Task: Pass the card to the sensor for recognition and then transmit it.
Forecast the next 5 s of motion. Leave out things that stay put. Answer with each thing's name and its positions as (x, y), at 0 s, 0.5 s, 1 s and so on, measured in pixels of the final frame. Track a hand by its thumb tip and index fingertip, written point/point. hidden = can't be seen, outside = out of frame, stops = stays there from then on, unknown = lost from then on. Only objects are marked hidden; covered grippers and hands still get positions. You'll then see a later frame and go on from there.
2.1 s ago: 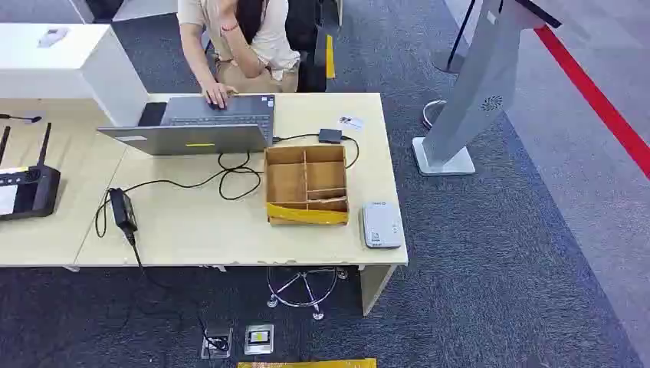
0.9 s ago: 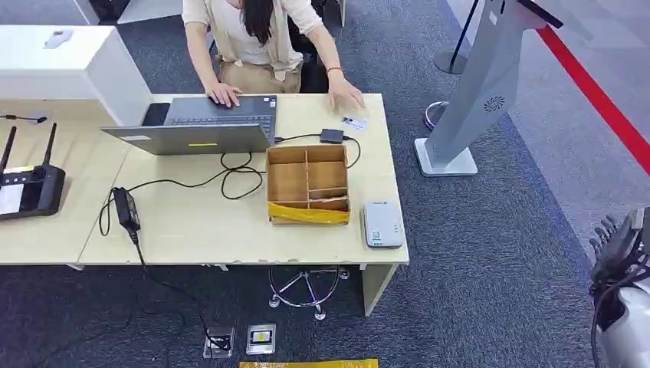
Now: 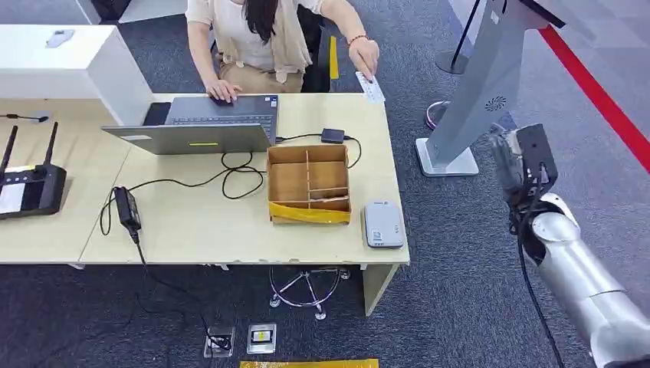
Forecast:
white ID card: (371, 87) (413, 120) (412, 146) (406, 155) (404, 158) (408, 159) (412, 160) (408, 168) (399, 182) (390, 196) (384, 207)
human hand on the right: (366, 74)/(372, 80) (403, 103)/(412, 100) (402, 133)/(397, 137) (397, 143)/(389, 150) (394, 147)/(386, 154) (394, 157)/(386, 163) (384, 157)/(375, 155) (284, 67)/(280, 76) (263, 64)/(257, 68) stops
robot hand: (511, 139)/(496, 125) (424, 142)/(443, 122) (422, 157)/(429, 125) (417, 160)/(422, 127) (415, 162)/(418, 129) (416, 159)/(419, 143) (416, 158)/(419, 149) (412, 167)/(414, 158) (402, 182)/(404, 173) (393, 196)/(395, 187) (388, 207)/(390, 198)

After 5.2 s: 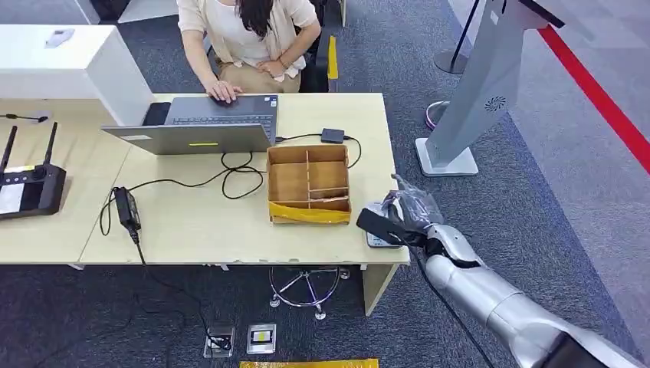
white ID card: (382, 211) (383, 214) (383, 216) (396, 134) (380, 116) (344, 130) (315, 141) (316, 141) (316, 127) (324, 107) (330, 107)
human hand on the left: (242, 90)/(234, 101) (242, 90)/(234, 101) (242, 90)/(234, 101) (241, 90)/(233, 101) (239, 90)/(231, 101) (239, 90)/(230, 100) (240, 90)/(230, 100) (239, 90)/(230, 100) (239, 90)/(230, 101) (238, 90)/(231, 101) (245, 68)/(240, 80)
human hand on the right: (262, 64)/(256, 68) (262, 64)/(256, 68) (262, 64)/(256, 68) (264, 63)/(258, 68) (319, 74)/(323, 85) (317, 108)/(314, 116) (315, 135)/(308, 141) (316, 135)/(310, 141) (317, 117)/(316, 124) (315, 90)/(325, 99) (265, 67)/(262, 79)
robot hand: (386, 211)/(388, 202) (387, 216)/(388, 207) (387, 218)/(388, 208) (399, 134)/(401, 124) (384, 114)/(385, 103) (347, 131)/(345, 120) (317, 144)/(314, 134) (316, 146)/(312, 131) (313, 146)/(311, 114) (317, 137)/(318, 89) (346, 157)/(354, 117)

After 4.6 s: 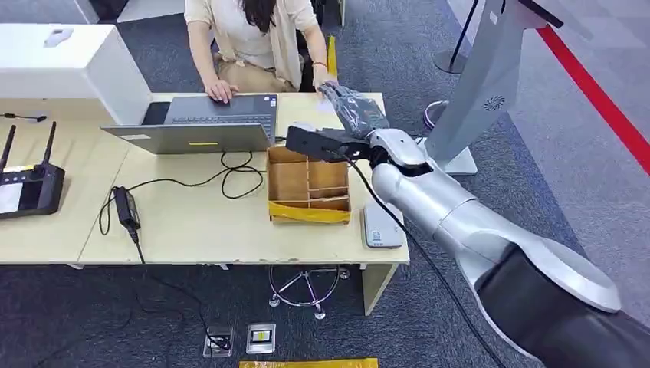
human hand on the left: (238, 89)/(231, 101) (247, 63)/(243, 75) (244, 62)/(239, 75) stops
human hand on the right: (316, 89)/(326, 99) (252, 62)/(246, 74) (246, 63)/(237, 74) stops
robot hand: (320, 134)/(321, 86) (352, 163)/(363, 125) (365, 175)/(373, 135) (350, 209)/(357, 158) (336, 243)/(341, 180) (327, 242)/(326, 182) (318, 225)/(316, 171) (318, 216)/(316, 166) (320, 213)/(318, 165) stops

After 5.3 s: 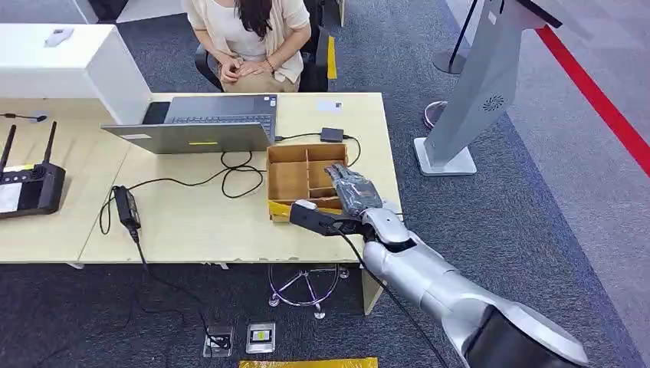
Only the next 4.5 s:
brown card: (328, 199) (329, 198) (329, 197) (331, 198) (333, 198) (335, 191) (336, 156) (333, 123) (334, 115) hidden
human hand on the right: (243, 63)/(233, 72) (243, 63)/(233, 72) (243, 63)/(233, 72) (243, 63)/(233, 72) (243, 63)/(233, 72) (243, 63)/(233, 72) (250, 63)/(242, 73) (290, 73)/(287, 84) (331, 109)/(324, 119) (338, 113)/(331, 119)
robot hand: (324, 210)/(326, 169) (328, 209)/(331, 166) (329, 208)/(331, 168) (330, 208)/(333, 178) (331, 207)/(335, 190) (333, 198)/(336, 184) (334, 163)/(335, 148) (332, 132)/(332, 116) (334, 124)/(335, 110) (335, 123)/(336, 107)

